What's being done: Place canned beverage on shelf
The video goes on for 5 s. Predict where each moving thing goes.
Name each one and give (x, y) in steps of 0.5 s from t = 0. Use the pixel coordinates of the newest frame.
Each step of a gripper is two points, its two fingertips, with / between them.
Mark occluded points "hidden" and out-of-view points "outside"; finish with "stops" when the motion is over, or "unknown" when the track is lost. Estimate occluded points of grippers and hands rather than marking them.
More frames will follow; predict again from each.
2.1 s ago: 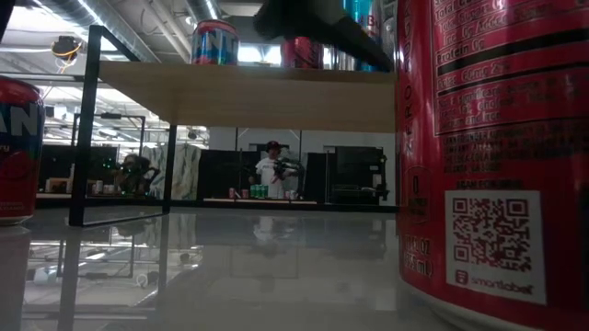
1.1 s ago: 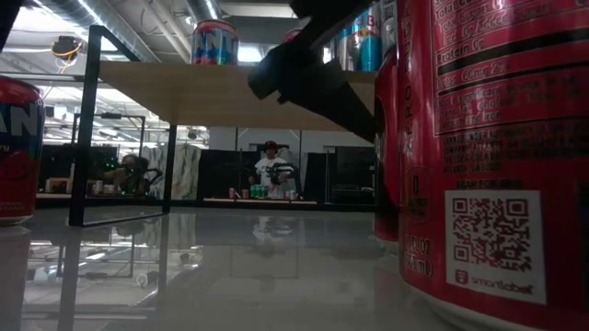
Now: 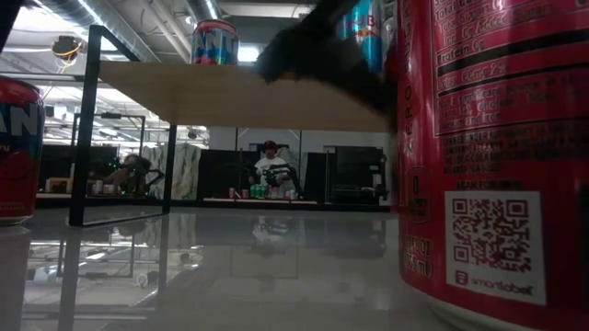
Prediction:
red Coca-Cola can: (436, 121) (421, 23) (364, 11) (325, 10) (298, 12) (287, 20) (259, 5) (216, 7) (248, 19) (279, 30) (297, 37)
robot's left gripper: (402, 120)/(493, 72) (405, 13)/outside outside outside outside (280, 11)/outside outside outside (247, 13)/outside (285, 35)/(320, 7) (285, 50)/(325, 20)
robot's right gripper: (515, 152)/(511, 180) (572, 132)/(542, 170) outside/(560, 139) outside/(558, 137) outside/(556, 135) outside/(556, 135) outside/(556, 133) outside/(556, 131) outside/(556, 130) outside/(551, 127) outside/(551, 127)

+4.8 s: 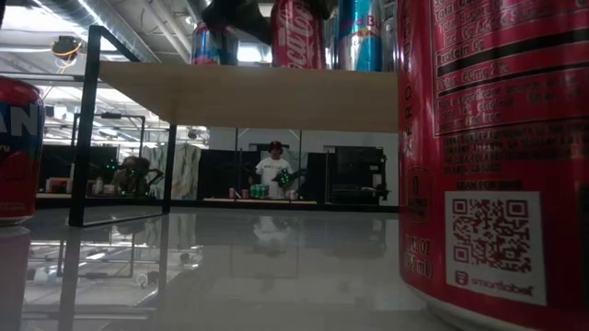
red Coca-Cola can: (298, 37) (301, 37) (301, 38) (303, 38) (307, 36) (311, 35) stops
robot's left gripper: (286, 49)/(324, 21) (286, 50)/(326, 19) (291, 45)/(331, 14) (294, 39)/(334, 7) (306, 7)/outside outside outside outside outside outside outside

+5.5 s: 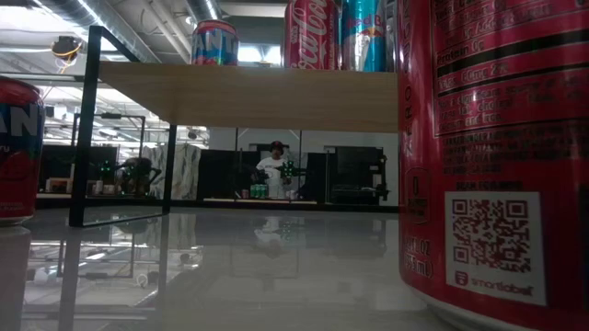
robot's left gripper: outside outside outside outside outside/(13, 31) outside/(26, 52) outside/(11, 64) outside/(18, 63) outside/(40, 59) outside/(25, 41) outside/(13, 30)

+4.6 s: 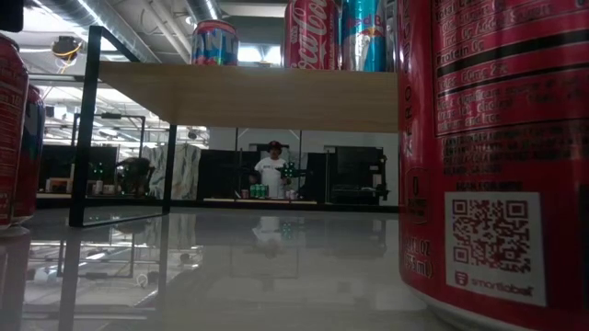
red Fanta can: (6, 132) (6, 132) (6, 132) (6, 132) (6, 132) (6, 132) (6, 132) (7, 132) (13, 131) (16, 131) (18, 131)
robot's left gripper: outside/(26, 36) outside/(5, 29) outside (0, 64)/outside (3, 64)/outside (12, 62)/outside (32, 64)/outside (10, 98)/outside outside outside outside/(24, 85)

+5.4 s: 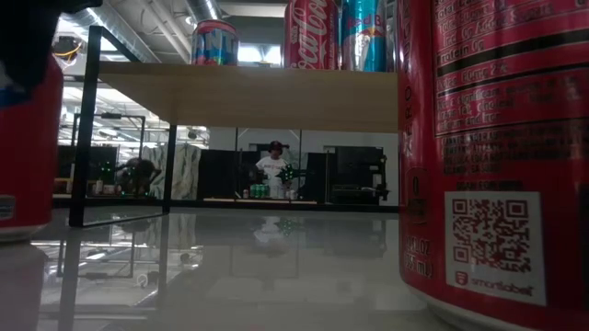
robot's left gripper: outside/(47, 85) outside/(16, 81) outside (29, 104)/outside (37, 104)/outside (42, 101)/outside (33, 93)/outside (7, 93)/outside outside/(6, 63) outside/(6, 58) (12, 96)/outside

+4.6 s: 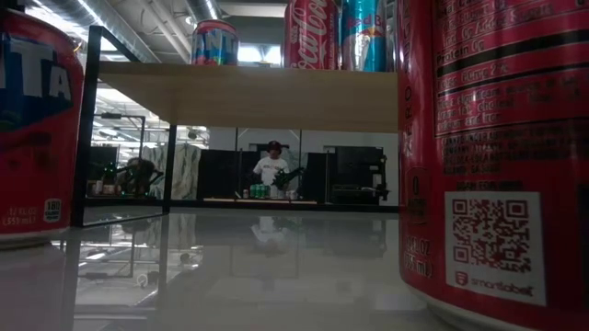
red Fanta can: (31, 129) (31, 129) (32, 129) (34, 129) (37, 129) (38, 129) (37, 129) (55, 28) (137, 20) (203, 16) (206, 21)
robot's left gripper: outside/(7, 58) (16, 96)/outside (50, 95)/outside (89, 90)/(17, 66) (90, 92)/(16, 65) (90, 92)/(18, 65) (79, 90)/(23, 67) outside outside (222, 3)/outside (225, 22)/(220, 1)

